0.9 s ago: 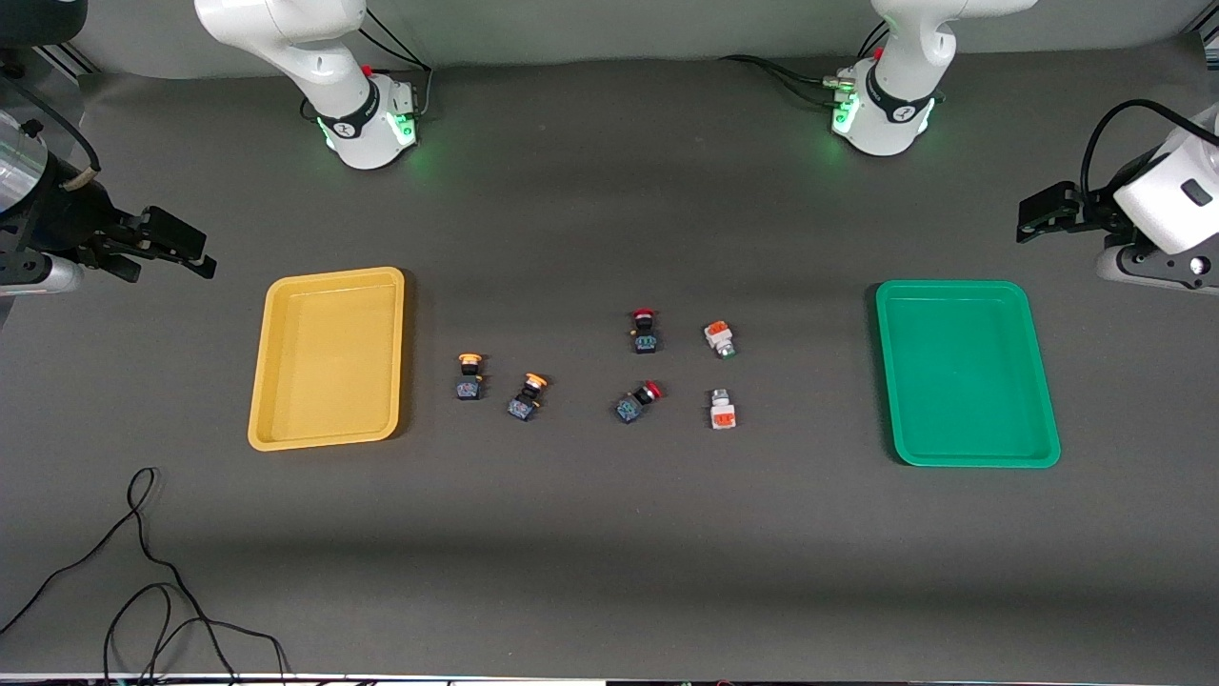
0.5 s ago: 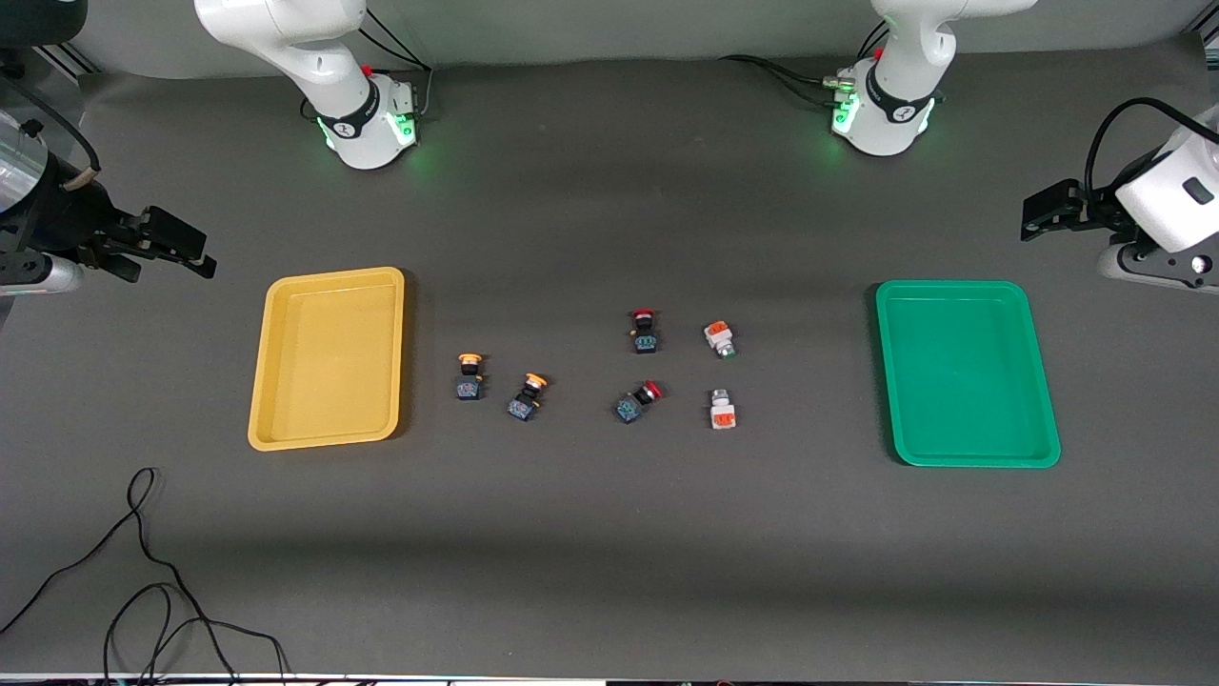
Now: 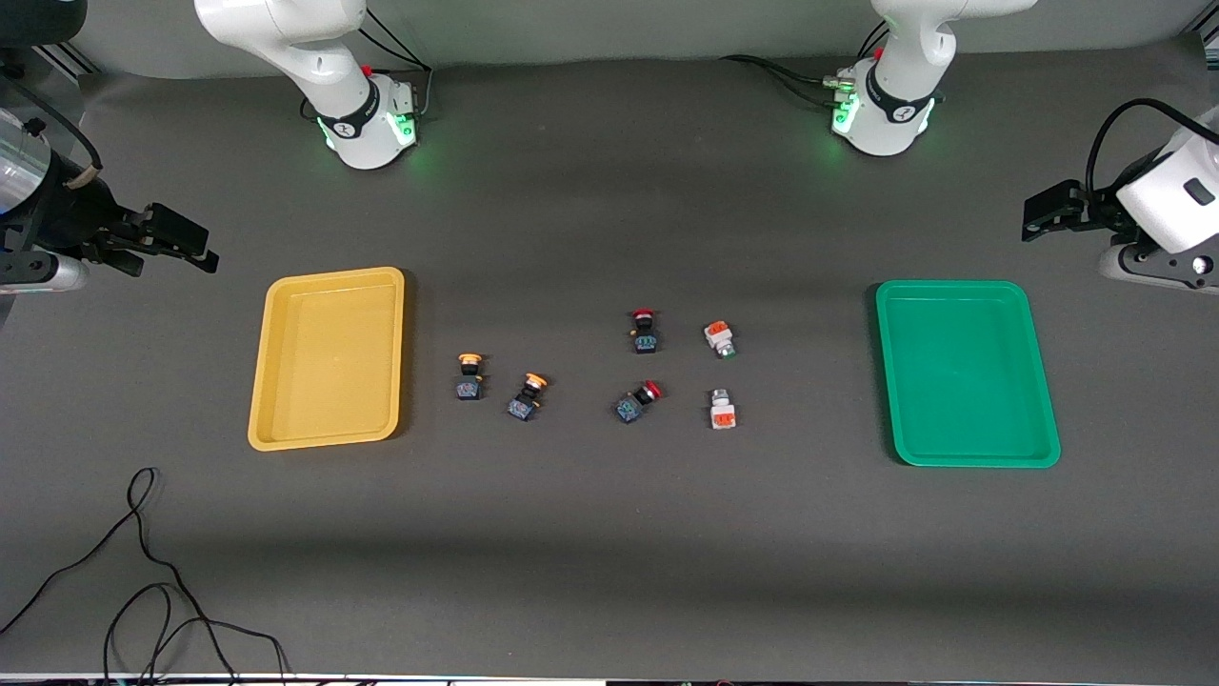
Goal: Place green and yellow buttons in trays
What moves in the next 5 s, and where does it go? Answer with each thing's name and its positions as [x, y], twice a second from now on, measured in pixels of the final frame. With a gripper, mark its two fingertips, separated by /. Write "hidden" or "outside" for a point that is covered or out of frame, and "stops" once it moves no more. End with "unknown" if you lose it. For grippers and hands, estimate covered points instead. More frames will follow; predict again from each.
yellow-capped black button: [470, 375] [470, 375] [470, 375] [470, 375] [470, 375] [470, 375] [470, 379] [392, 354] [286, 342] [282, 361] [309, 378]
white and orange button: [720, 339] [720, 339] [720, 339] [720, 339] hidden hidden hidden hidden [949, 354] [936, 368] [928, 377]
robot's left gripper: [1028, 234]/[1110, 246] [1012, 249]/[1090, 260] [824, 274]/[892, 273] [708, 263]/[770, 253] [698, 323]/[750, 311] [699, 338]/[744, 325] [707, 337]/[727, 330] [745, 328]/[769, 325] [922, 329]/[948, 329] [922, 365]/[945, 366] [938, 368]/[991, 368]
robot's right gripper: [144, 269]/[213, 266] [244, 283]/[310, 286] [361, 349]/[420, 354] [416, 386]/[467, 391] [438, 386]/[486, 393] [451, 375]/[496, 382] [459, 381]/[479, 384] [394, 355]/[418, 360] [264, 335]/[288, 337] [279, 366]/[300, 368] [295, 380]/[324, 382]

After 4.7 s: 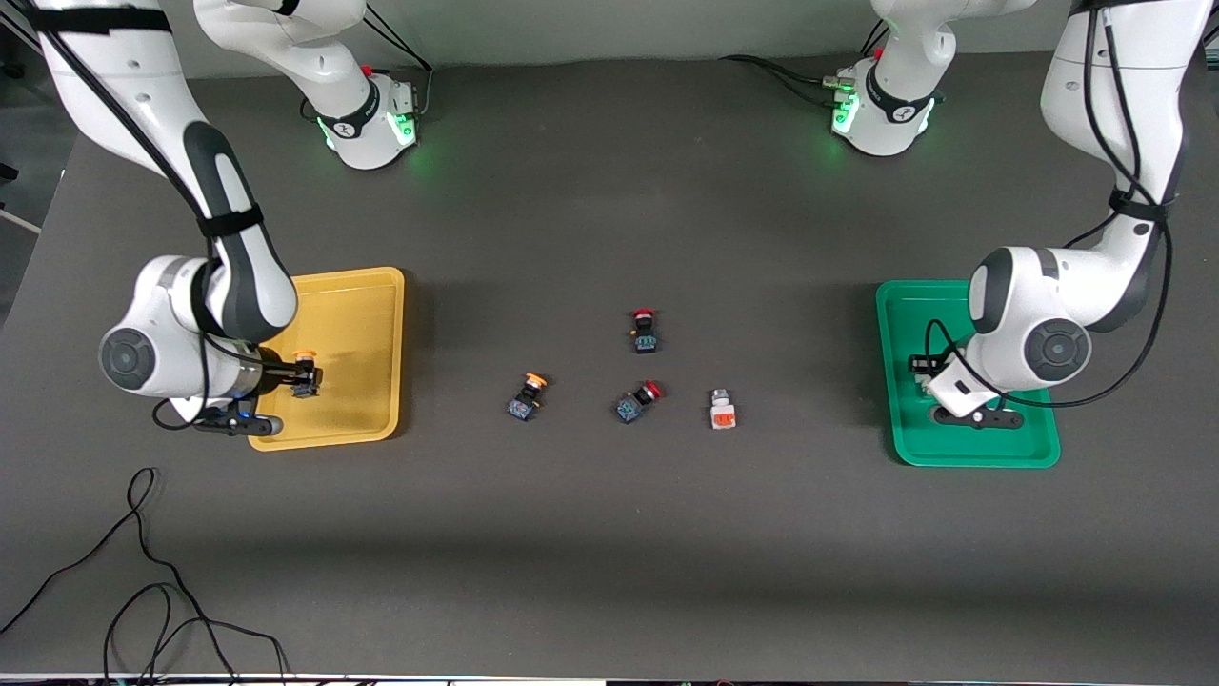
yellow-capped black button: [528, 396] [528, 396] [528, 396] [528, 396] [528, 397] [500, 389] [375, 353] [323, 365] [347, 370] [362, 373] [362, 373]
white and orange button: [722, 408] [722, 408] [722, 408] hidden hidden hidden [797, 397] [968, 367] [978, 373] stops
robot's left gripper: [920, 368]/[948, 370] [959, 372]/[1021, 372] [851, 401]/[913, 402] [715, 407]/[771, 404] [700, 420]/[748, 415] [710, 421]/[732, 417] [798, 397]/[824, 393] [982, 378]/[1008, 379] [974, 380]/[997, 381] [999, 370]/[1058, 373] [1064, 322]/[1135, 326]
robot's right gripper: [297, 375]/[317, 377] [291, 376]/[335, 379] [426, 365]/[478, 373] [496, 391]/[540, 408] [512, 402]/[536, 412] [505, 403]/[526, 411] [332, 359]/[354, 363] [313, 376]/[333, 378] [320, 373]/[363, 378] [267, 368]/[319, 371] [142, 317]/[206, 316]

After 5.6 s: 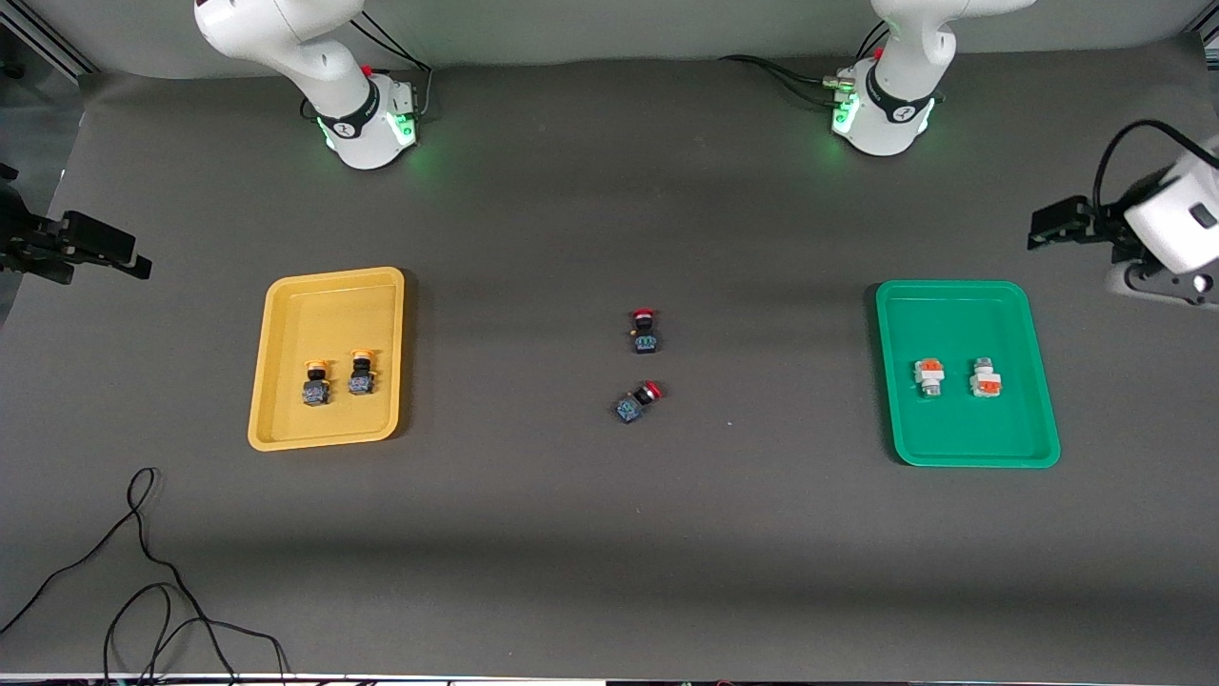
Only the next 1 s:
robot's left gripper: [1034, 244]/[1112, 255] [1012, 231]/[1092, 242] [1019, 230]/[1099, 239]
robot's right gripper: [76, 277]/[147, 272] [140, 292]/[207, 289] [152, 267]/[218, 268]

